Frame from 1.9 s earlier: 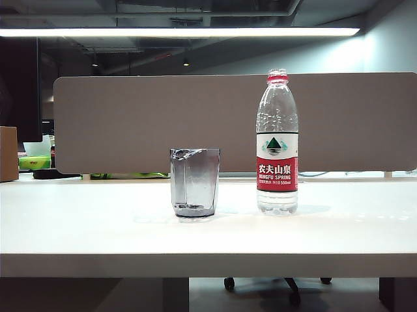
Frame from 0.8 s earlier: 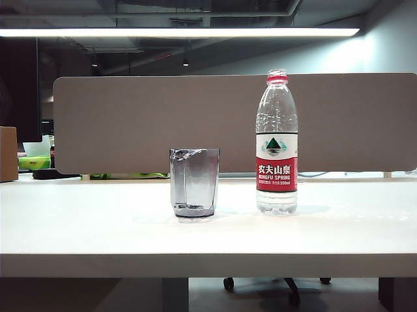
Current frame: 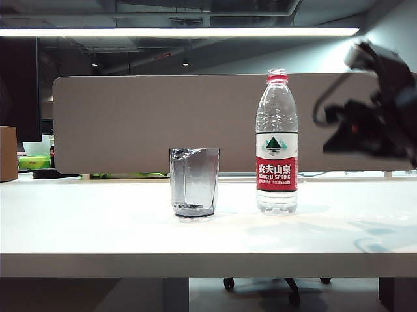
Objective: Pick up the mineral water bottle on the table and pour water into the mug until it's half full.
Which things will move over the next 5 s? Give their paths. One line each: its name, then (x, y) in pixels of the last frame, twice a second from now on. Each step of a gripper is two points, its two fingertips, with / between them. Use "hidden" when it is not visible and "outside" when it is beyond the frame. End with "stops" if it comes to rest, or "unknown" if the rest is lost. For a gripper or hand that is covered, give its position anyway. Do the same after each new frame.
clear water bottle with red label: (278, 143) (278, 143) (278, 143) (278, 142) (288, 123) (287, 114) (295, 122) (283, 120) (290, 120) (286, 117) (282, 115)
robot's right gripper: (325, 142)/(331, 143) (295, 162)/(341, 170) (256, 156)/(294, 161) (252, 159)/(278, 162) (273, 145)/(293, 132) (291, 144)/(301, 122) (305, 147)/(308, 123) (296, 144)/(294, 119) (311, 145)/(305, 120) (302, 139)/(297, 113) (297, 137)/(293, 112)

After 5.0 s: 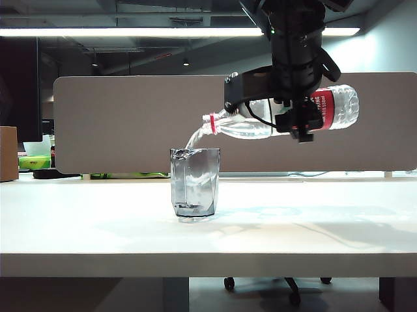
clear water bottle with red label: (282, 115) (269, 131) (283, 120) (284, 137) (284, 144) stops
robot's right gripper: (296, 137)/(293, 112) (270, 160)/(287, 139) (265, 146)/(292, 145) (261, 160)/(288, 162) (270, 153)/(318, 156) (351, 142)/(359, 141) (407, 107)/(409, 107) outside outside outside outside

